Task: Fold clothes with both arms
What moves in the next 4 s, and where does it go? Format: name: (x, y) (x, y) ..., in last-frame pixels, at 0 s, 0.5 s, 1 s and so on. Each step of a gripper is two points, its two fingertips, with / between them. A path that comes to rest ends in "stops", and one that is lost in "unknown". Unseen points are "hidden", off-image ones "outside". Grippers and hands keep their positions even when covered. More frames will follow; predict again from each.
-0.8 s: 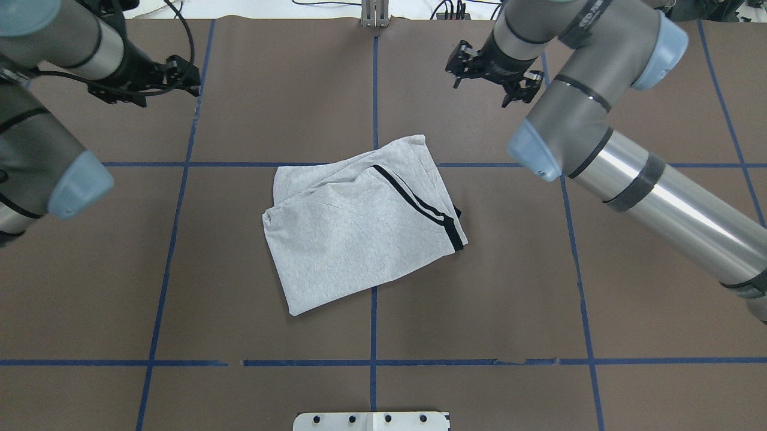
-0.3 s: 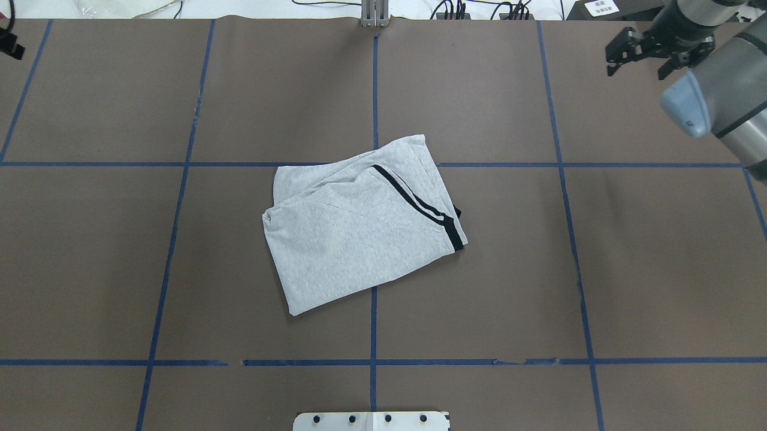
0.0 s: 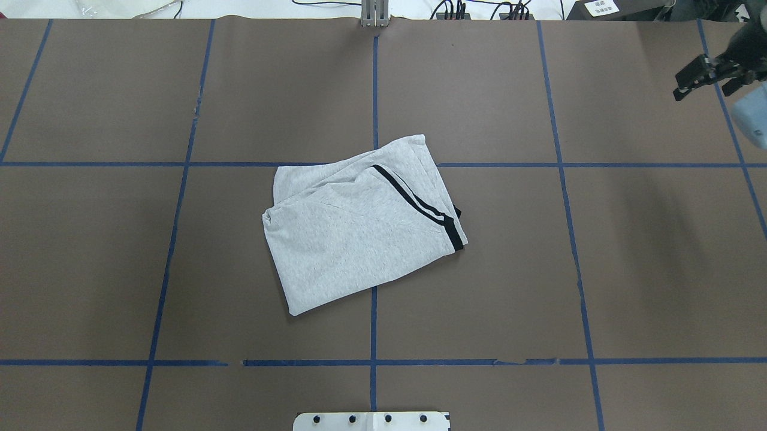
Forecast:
robot's right gripper: (677, 98)/(722, 94) (740, 129)/outside (763, 145)/outside outside outside outside stops

